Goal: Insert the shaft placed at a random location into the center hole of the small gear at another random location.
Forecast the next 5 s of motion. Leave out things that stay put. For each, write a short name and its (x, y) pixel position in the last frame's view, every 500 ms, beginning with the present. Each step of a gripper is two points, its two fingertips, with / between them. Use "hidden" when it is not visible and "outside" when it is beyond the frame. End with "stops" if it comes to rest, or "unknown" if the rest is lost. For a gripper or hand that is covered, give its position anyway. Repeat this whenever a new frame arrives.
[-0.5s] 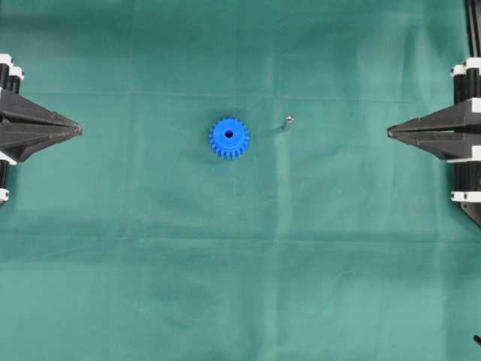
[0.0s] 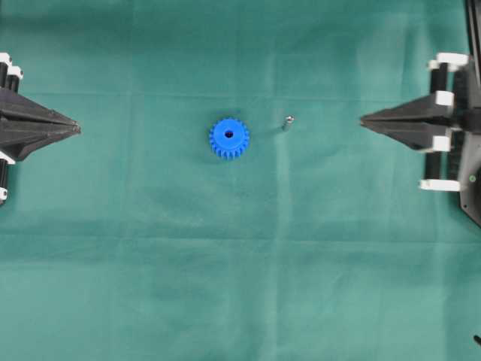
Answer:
small metal shaft: (288, 123) (288, 123) (288, 123) (288, 123) (289, 120) (295, 108) (256, 119) (230, 125) (227, 128) (228, 131) (229, 133)
robot's right gripper: (366, 125)/(366, 117) (299, 129)/(307, 89) (282, 130)/(293, 98) (285, 120)/(289, 108) (286, 118)/(289, 107) (291, 107)/(295, 95) (258, 117)/(261, 105) (217, 123)/(220, 110) (219, 127)/(222, 115) (220, 129)/(222, 117) (220, 133)/(223, 121)

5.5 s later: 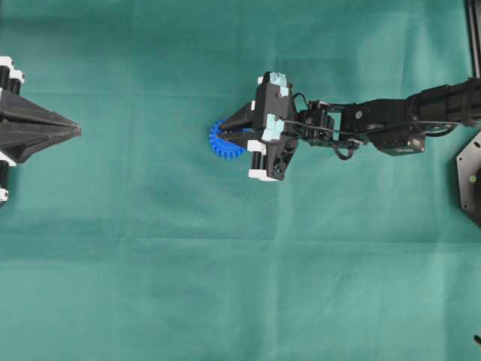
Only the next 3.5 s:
robot's right gripper: (221, 134)/(223, 123) (219, 141)/(225, 116) (213, 139)/(222, 100) (221, 131)/(230, 88) (299, 140)/(306, 95) (324, 143)/(331, 98) stops

